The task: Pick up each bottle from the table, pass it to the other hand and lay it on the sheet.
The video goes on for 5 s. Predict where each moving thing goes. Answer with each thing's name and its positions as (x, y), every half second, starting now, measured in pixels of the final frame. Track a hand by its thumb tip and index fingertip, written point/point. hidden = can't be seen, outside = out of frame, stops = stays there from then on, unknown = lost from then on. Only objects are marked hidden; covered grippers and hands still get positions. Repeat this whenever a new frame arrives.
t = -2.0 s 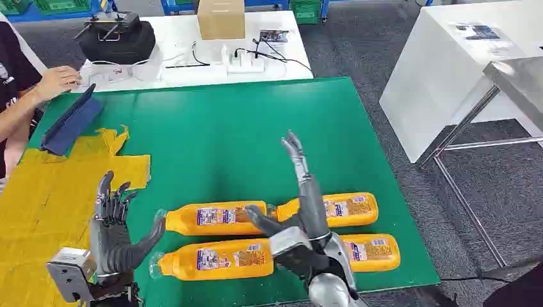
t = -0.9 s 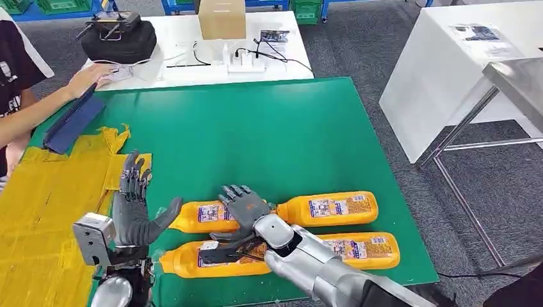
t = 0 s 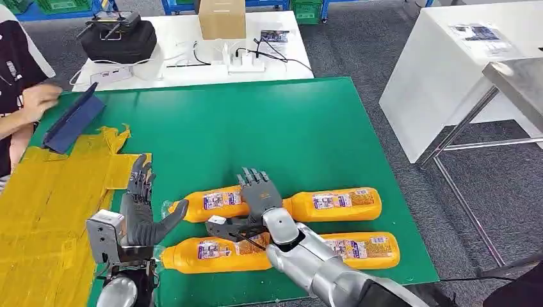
orange detergent bottle: (218, 203) (217, 202) (217, 202) (217, 202) (225, 179) (228, 162) (208, 184) (176, 199) (147, 192) (118, 186) (105, 186)
dark blue tablet: (73, 121) (73, 121) (75, 120) (75, 119) (75, 117) (80, 111) (83, 108) stops
left robot hand: (186, 202)/(143, 155) (187, 204)/(146, 159) (191, 201)/(152, 156) (195, 197)/(156, 153) (193, 204)/(153, 158) (204, 213)/(170, 163) (212, 213)/(181, 157) (198, 208)/(173, 152) (174, 203)/(156, 153) (150, 199)/(139, 154) (139, 197)/(133, 156)
right robot hand: (227, 220)/(238, 176) (229, 216)/(240, 170) (243, 220)/(238, 183) (243, 219)/(237, 183) (252, 205)/(254, 166) (245, 196)/(258, 157) (224, 217)/(231, 174) (214, 241)/(212, 194) (218, 255)/(212, 204) (221, 269)/(211, 214) (227, 277)/(213, 224)
human hand on the left: (56, 102)/(62, 90) (34, 132)/(53, 124) (47, 124)/(70, 138) (49, 127)/(66, 136) (46, 123)/(67, 136) (54, 117)/(73, 131) (56, 116)/(75, 127) (54, 119)/(73, 125) (53, 123)/(72, 124) stops

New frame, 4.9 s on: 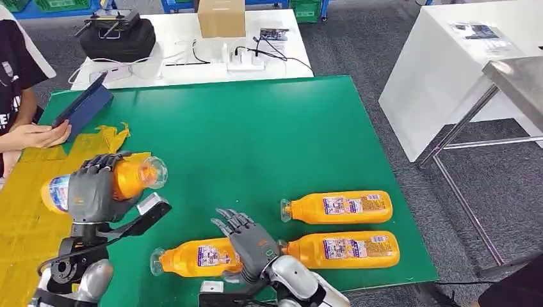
orange detergent bottle: (103, 185) (109, 190) (114, 197) (122, 190) (123, 181) (111, 137) (127, 74) (150, 62) (154, 65) stops
orange detergent bottle: (216, 258) (216, 255) (210, 248) (216, 238) (222, 213) (244, 173) (269, 144) (242, 151) (187, 183) (176, 196) (162, 198)
dark blue tablet: (83, 108) (92, 103) stops
left robot hand: (138, 197)/(130, 153) (144, 198)/(145, 165) (148, 202)/(148, 173) (159, 198)/(156, 163) (159, 178)/(146, 145) (162, 166)/(147, 139) (186, 194)/(177, 155) (207, 223)/(198, 168) (204, 222)/(192, 168) (204, 223)/(198, 161) (201, 215)/(200, 163)
right robot hand: (225, 276)/(212, 220) (237, 284)/(216, 236) (232, 270)/(212, 226) (235, 258)/(219, 220) (238, 240)/(234, 197) (252, 209)/(269, 163) (267, 185)/(298, 140) (246, 190)/(267, 146) (204, 217)/(209, 168) (200, 232)/(199, 177) (194, 231)/(190, 180)
human hand on the left: (51, 128)/(69, 121) (64, 123)/(78, 117) (69, 124)/(82, 119) (67, 125)/(82, 127) (82, 149)/(98, 163) (100, 137)/(120, 152) (126, 82)/(151, 85) (149, 79)/(166, 84) (64, 148)/(76, 159) (64, 147)/(75, 158) (68, 105)/(83, 122)

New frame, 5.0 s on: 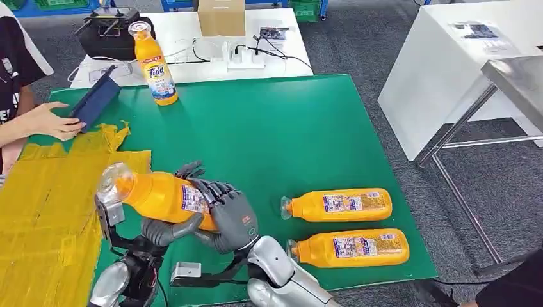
orange detergent bottle: (162, 198) (160, 198) (157, 195) (148, 181) (135, 173) (113, 178) (94, 187) (94, 190) (99, 189) (122, 178) (133, 182)
orange detergent bottle: (350, 248) (350, 248) (350, 248) (350, 248) (350, 248) (350, 248) (350, 248) (350, 248) (351, 249) (351, 253) (351, 260)
left robot hand: (201, 215)/(200, 163) (199, 211)/(193, 169) (197, 206)/(186, 171) (184, 186)/(176, 161) (173, 179)/(161, 162) (141, 187)/(134, 162) (116, 199)/(111, 166) (115, 201)/(109, 169) (121, 197)/(114, 164) (153, 175)/(140, 137) (156, 165)/(146, 122)
right robot hand: (194, 231)/(190, 180) (192, 230)/(187, 178) (188, 233)/(185, 177) (187, 236)/(183, 179) (193, 227)/(196, 172) (251, 208)/(259, 153) (306, 193)/(314, 141) (327, 191)/(334, 142) (336, 195)/(344, 147) (346, 223)/(352, 176) (350, 228)/(354, 181)
human hand on the left: (68, 105)/(83, 122) (71, 107)/(84, 124) (72, 109)/(85, 125) (72, 108)/(86, 125) (72, 109)/(87, 126) (71, 107)/(85, 125) (60, 104)/(80, 126) (60, 136)/(68, 147) (61, 147)/(66, 153) (61, 147)/(65, 152) (106, 179)/(109, 192)

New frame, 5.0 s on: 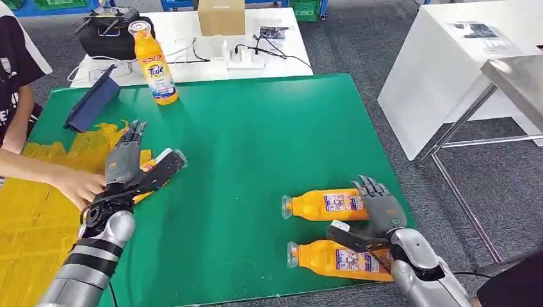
orange detergent bottle: (133, 182) (115, 96) (146, 85) stops
orange detergent bottle: (339, 206) (336, 188) (334, 180) (322, 153) (282, 145) (236, 160) (199, 183) (199, 182) (181, 173) (151, 164) (122, 176)
orange detergent bottle: (351, 260) (351, 253) (351, 248) (352, 252) stops
left robot hand: (156, 165)/(146, 122) (171, 172)/(165, 119) (182, 172)/(175, 120) (202, 191)/(184, 131) (218, 205)/(200, 140) (221, 209)/(207, 139) (218, 207)/(204, 132) (219, 203)/(208, 147) (200, 190)/(194, 145) (169, 177)/(167, 136) (145, 184)/(138, 147)
right robot hand: (350, 228)/(354, 181) (349, 208)/(347, 173) (344, 198)/(347, 167) (332, 179)/(348, 146) (287, 179)/(311, 142) (243, 198)/(263, 159) (213, 221)/(222, 180) (211, 221)/(224, 181) (223, 226)/(235, 178) (249, 236)/(258, 176) (296, 252)/(298, 194)
human hand on the left: (106, 179)/(109, 192) (110, 102)/(141, 118) (140, 100)/(166, 103) (50, 158)/(63, 168) (20, 178)/(30, 192) outside outside outside outside outside outside

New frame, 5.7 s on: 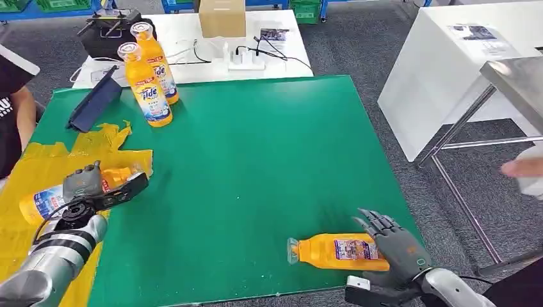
orange detergent bottle: (81, 193) (89, 194) (97, 194) (100, 194) (101, 194) (101, 194) (101, 194) (101, 194) (101, 194) (101, 194) (95, 164)
orange detergent bottle: (352, 253) (347, 242) (342, 231) (334, 215) (324, 196) (306, 180) (256, 175) (206, 171) (180, 179) (175, 182) (162, 176)
left robot hand: (110, 193)/(98, 162) (135, 186)/(124, 152) (159, 179)/(149, 142) (175, 175)/(165, 139) (185, 175)/(174, 141) (195, 177)/(184, 143) (205, 189)/(198, 145) (215, 201)/(213, 147) (211, 201)/(204, 146) (208, 198)/(198, 154) (190, 192)/(182, 157)
right robot hand: (362, 273)/(353, 218) (361, 265)/(356, 215) (359, 256)/(359, 212) (352, 244)/(356, 202) (341, 230)/(350, 188) (323, 218)/(336, 175) (278, 215)/(289, 169) (232, 213)/(242, 163) (205, 218)/(212, 169) (200, 219)/(203, 170) (209, 219)/(216, 166)

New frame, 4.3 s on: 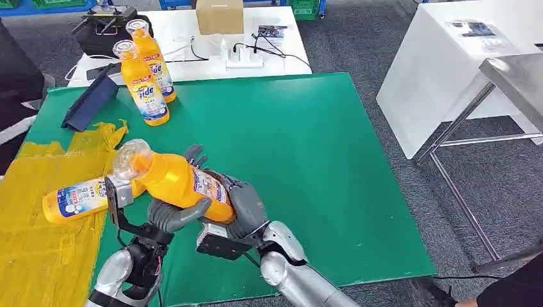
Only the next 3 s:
orange detergent bottle: (101, 194) (101, 194) (87, 118) (88, 71) (113, 66) (120, 64) (120, 64)
orange detergent bottle: (177, 182) (172, 182) (147, 166) (123, 162) (100, 175) (100, 185) (105, 183)
left robot hand: (209, 200)/(199, 147) (206, 196)/(195, 165) (165, 186)/(161, 145) (134, 182)/(133, 139) (118, 187)/(114, 153) (120, 192)/(112, 158) (125, 191)/(116, 152)
right robot hand: (202, 219)/(206, 170) (197, 220)/(199, 170) (228, 218)/(243, 161) (260, 210)/(288, 149) (294, 193)/(334, 133) (300, 189)/(342, 130) (300, 190)/(341, 132)
human hand on the left: outside outside outside (84, 83)/(100, 91) (58, 84)/(72, 99) (64, 100)/(82, 118) (71, 104)/(86, 122)

